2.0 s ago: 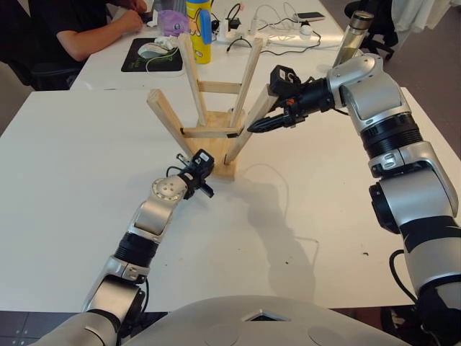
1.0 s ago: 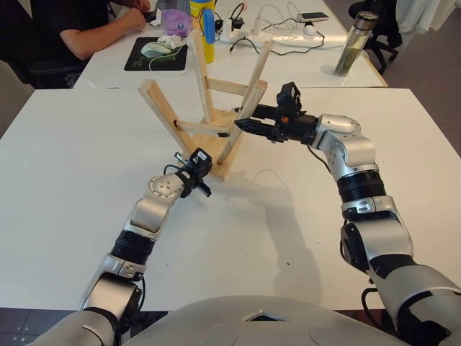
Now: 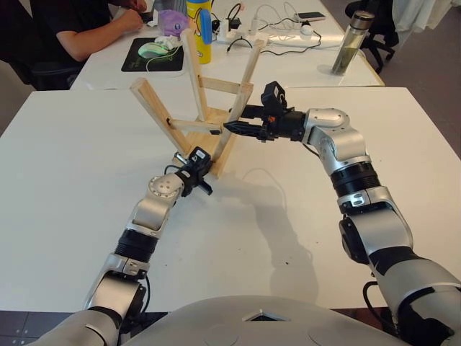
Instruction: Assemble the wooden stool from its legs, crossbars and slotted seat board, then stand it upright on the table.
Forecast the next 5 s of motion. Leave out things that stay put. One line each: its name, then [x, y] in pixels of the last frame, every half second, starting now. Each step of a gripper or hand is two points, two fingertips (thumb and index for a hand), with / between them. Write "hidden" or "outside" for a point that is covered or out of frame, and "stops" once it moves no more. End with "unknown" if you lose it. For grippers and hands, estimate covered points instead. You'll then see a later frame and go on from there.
wooden stool: [204, 115] [206, 125] [221, 138] [225, 143] [221, 143] [218, 143] [211, 143] [205, 142] [201, 141] [201, 139] [206, 137]
left gripper: [209, 158]/[212, 160] [199, 174]/[200, 176] [209, 186]/[210, 188] [213, 197]/[215, 199] [210, 192]/[212, 194] [207, 186]/[210, 188] [206, 184]/[208, 186] [204, 180]/[206, 182] [199, 178]/[201, 180] [199, 175]/[201, 178] [204, 174]/[206, 176]
right gripper: [223, 125]/[229, 110] [236, 146]/[241, 128] [252, 163]/[257, 143] [256, 168]/[261, 148] [252, 165]/[257, 145] [248, 161]/[252, 143] [241, 164]/[247, 144] [232, 162]/[240, 143] [222, 161]/[229, 142] [218, 161]/[224, 142] [222, 172]/[230, 152]
hand on the left: [137, 14]/[143, 22] [138, 5]/[145, 13] [143, 2]/[149, 10] [141, 4]/[147, 12] [139, 9]/[145, 17] [136, 14]/[142, 22] [136, 14]/[142, 22] [135, 14]/[141, 22] [136, 14]/[142, 22] [139, 13]/[145, 21] [145, 11]/[151, 19]
hand on the right: [135, 8]/[143, 12] [137, 0]/[145, 3] outside outside outside [134, 8]/[142, 12] [134, 8]/[142, 12] [133, 8]/[141, 12] [134, 8]/[142, 12] [137, 7]/[146, 11] [143, 3]/[152, 7]

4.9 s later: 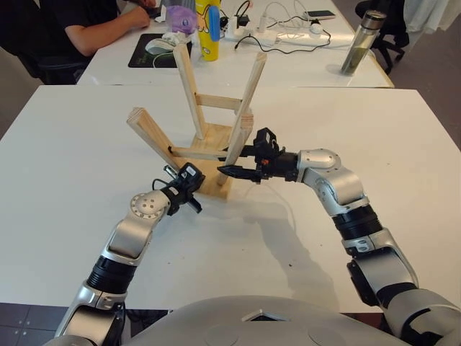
wooden stool: [205, 137] [210, 136] [230, 137] stops
left gripper: [203, 174]/[205, 176] [207, 173]/[209, 175] [227, 182]/[229, 184] [217, 195]/[218, 197] [219, 179]/[221, 181] [220, 180]/[222, 182] [221, 180]/[223, 182] [223, 180]/[224, 182] [223, 182]/[225, 184] [215, 191]/[217, 193] [185, 189]/[187, 191]
right gripper: [217, 169]/[224, 150] [243, 184]/[254, 161] [259, 176]/[272, 156] [295, 165]/[315, 152] [305, 115]/[317, 109] [328, 0]/[336, 0] outside outside [257, 82]/[260, 79] [316, 122]/[319, 119] [270, 187]/[272, 184]
hand on the left: [144, 11]/[150, 19] [148, 10]/[153, 18] [147, 9]/[153, 17] [139, 1]/[145, 9] [139, 1]/[145, 9] [141, 1]/[147, 9] [142, 2]/[148, 9] [142, 3]/[148, 11] [141, 5]/[147, 12] [140, 1]/[145, 6] [139, 1]/[145, 6]

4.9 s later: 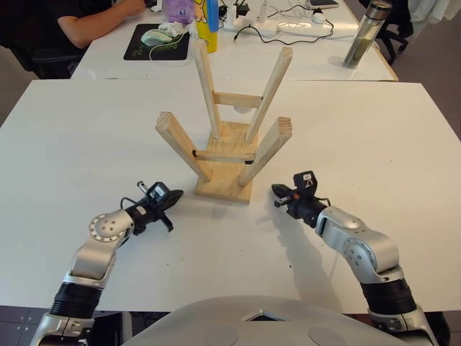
wooden stool: [228, 136] [236, 129] [239, 126] [239, 126] [239, 126] [238, 127] [237, 127] [241, 128] [244, 128] [249, 132] [257, 141]
left gripper: [181, 190]/[184, 192] [198, 185]/[201, 187] [200, 170]/[202, 172] [192, 148]/[194, 150] [167, 127]/[170, 128] [184, 160]/[186, 161] [201, 193]/[202, 195] [203, 186]/[205, 188] [201, 172]/[203, 174] stops
right gripper: [272, 187]/[273, 185] [265, 185]/[266, 182] [270, 172]/[271, 170] [282, 153]/[284, 152] [314, 136]/[317, 134] [298, 139]/[300, 137] [281, 143]/[283, 139] [252, 150]/[254, 145] [253, 83]/[256, 79] [238, 132]/[241, 127] [225, 138]/[227, 134]

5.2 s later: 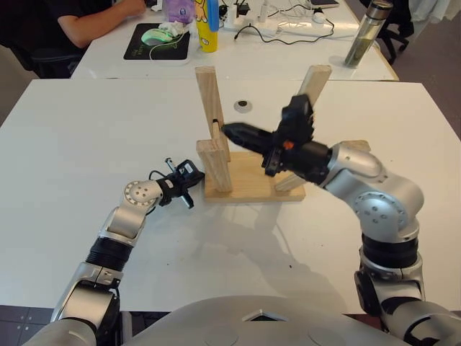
wooden stool: [260, 146] [260, 146] [260, 146] [259, 146] [248, 149] [249, 133] [249, 136] [248, 138] [248, 137] [249, 136] [249, 131]
left gripper: [203, 173]/[205, 175] [200, 175]/[201, 177] [196, 187]/[197, 189] [203, 194]/[205, 196] [191, 190]/[193, 192] [184, 167]/[186, 170] [175, 174]/[177, 176] [166, 181]/[168, 182] [177, 176]/[179, 178] [189, 172]/[191, 174] [190, 166]/[193, 168]
right gripper: [220, 130]/[222, 126] outside [361, 161]/[362, 159] [303, 189]/[305, 187] [294, 197]/[295, 194] [303, 180]/[305, 177] [312, 182]/[314, 179] [321, 184]/[323, 182] [307, 184]/[310, 182] [293, 184]/[296, 182] [292, 178]/[295, 175]

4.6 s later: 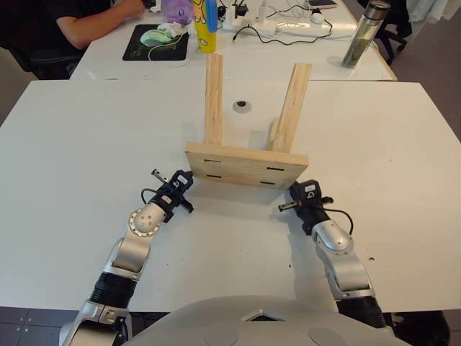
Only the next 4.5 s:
wooden stool: [249, 136] [249, 129] [249, 122] [252, 99] [250, 81] [245, 78] stops
left gripper: [191, 171]/[193, 173] [190, 165]/[192, 167] [189, 158]/[192, 161] [184, 123]/[186, 124] [178, 86]/[181, 88] [179, 99]/[182, 101] [168, 87]/[171, 88] [154, 64]/[157, 65] [140, 42]/[143, 42] [142, 45]/[145, 45]
right gripper: [290, 185]/[293, 182] [293, 176]/[296, 173] [296, 168]/[298, 165] [306, 132]/[310, 130] [319, 84]/[323, 83] [309, 104]/[312, 102] [320, 101]/[323, 100] [338, 88]/[341, 87] [355, 76]/[358, 75] [339, 84]/[342, 83]
hand on the left: [138, 1]/[144, 7] [138, 1]/[144, 7] [137, 1]/[143, 7] [137, 1]/[143, 7] [137, 1]/[144, 7] [138, 1]/[144, 7] [143, 6]/[150, 13] [151, 12]/[158, 21] [158, 19]/[166, 28] [157, 22]/[164, 31]

